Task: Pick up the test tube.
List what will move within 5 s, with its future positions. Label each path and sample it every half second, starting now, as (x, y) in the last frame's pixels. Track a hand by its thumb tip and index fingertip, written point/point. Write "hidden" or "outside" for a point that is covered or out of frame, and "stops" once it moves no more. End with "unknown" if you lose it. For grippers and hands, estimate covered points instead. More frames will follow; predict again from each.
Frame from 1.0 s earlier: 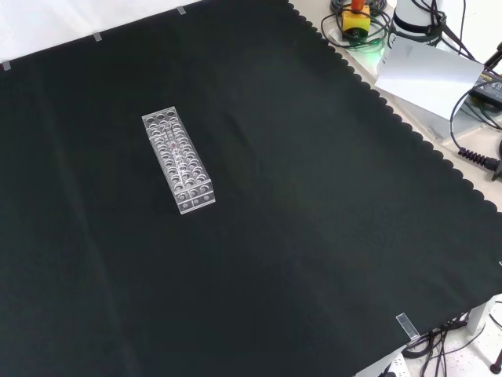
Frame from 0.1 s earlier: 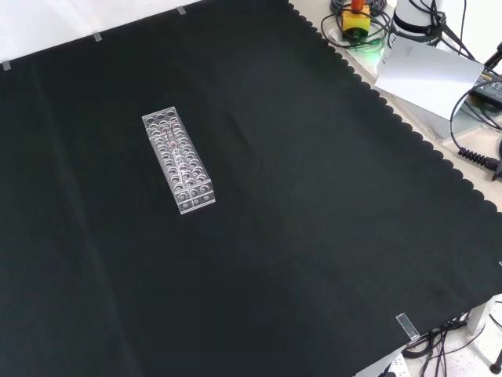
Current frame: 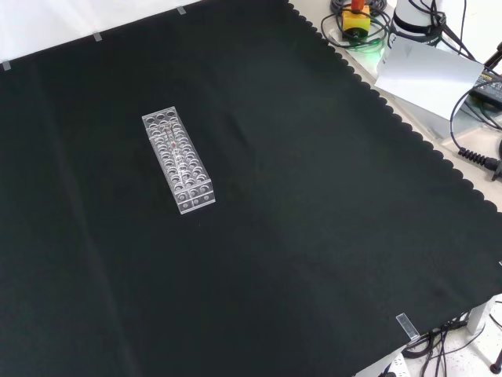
white five-fingered robot hand: outside outside (227, 31)/(159, 13) (212, 66)/(150, 56) (200, 94)/(142, 89) (193, 116)/(137, 114) (192, 125)/(141, 125) (196, 127)/(150, 128) (197, 130)/(158, 130) (191, 135)/(161, 133) (187, 138)/(165, 136)

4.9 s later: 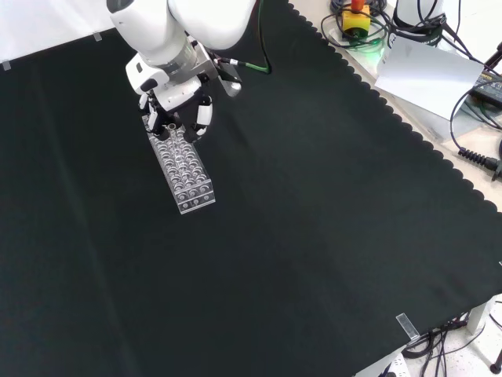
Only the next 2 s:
white five-fingered robot hand: (188, 139)/(164, 137) (184, 135)/(169, 134) (178, 137)/(164, 135) (174, 133)/(160, 130) (172, 129)/(158, 126)

